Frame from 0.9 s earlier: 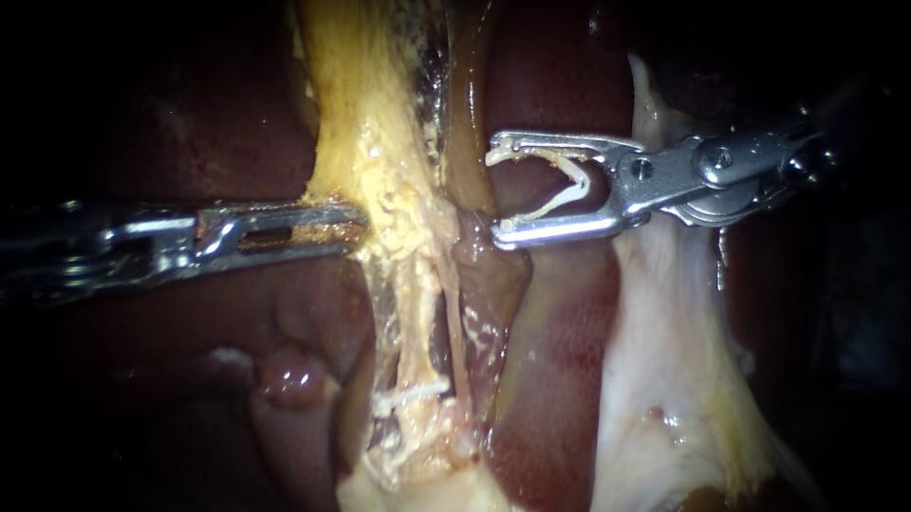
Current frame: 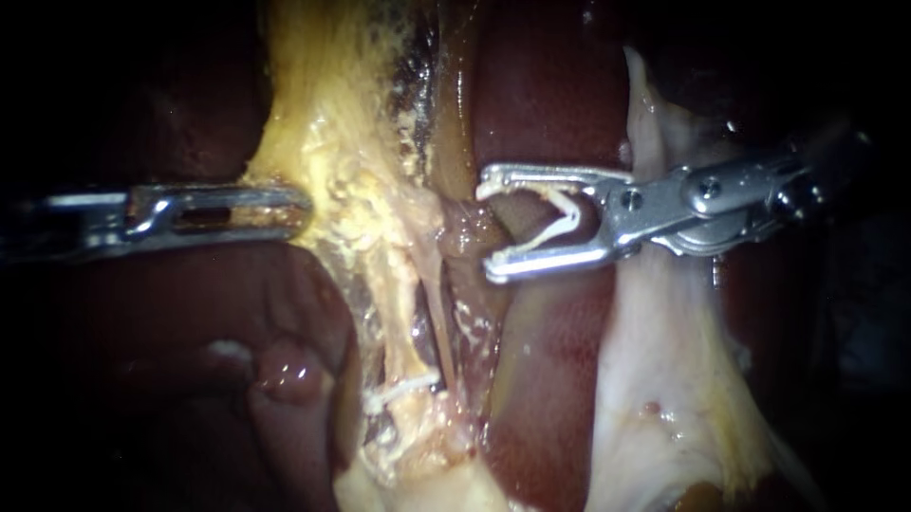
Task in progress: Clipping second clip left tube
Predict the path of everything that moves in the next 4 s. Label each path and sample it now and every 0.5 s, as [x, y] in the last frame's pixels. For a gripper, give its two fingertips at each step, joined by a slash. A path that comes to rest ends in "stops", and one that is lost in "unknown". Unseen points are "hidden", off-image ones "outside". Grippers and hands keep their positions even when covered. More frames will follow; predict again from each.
white surgical clip: [535, 219] [501, 264] [466, 308] [435, 347] [419, 359] [416, 362] [409, 366] [401, 376] [397, 383]
left gripper: [313, 208]/[306, 219] [306, 208]/[298, 219] [298, 208]/[291, 219] [292, 208]/[285, 220] [293, 211]/[286, 222] [294, 212]/[287, 223] stops
right gripper: [480, 174]/[487, 270] [449, 224]/[454, 312] [419, 275]/[421, 355] [391, 319]/[391, 392] [380, 332]/[375, 406] [376, 336]/[370, 410] [371, 339]/[365, 416] [367, 350]/[360, 424] [364, 357]/[357, 430]

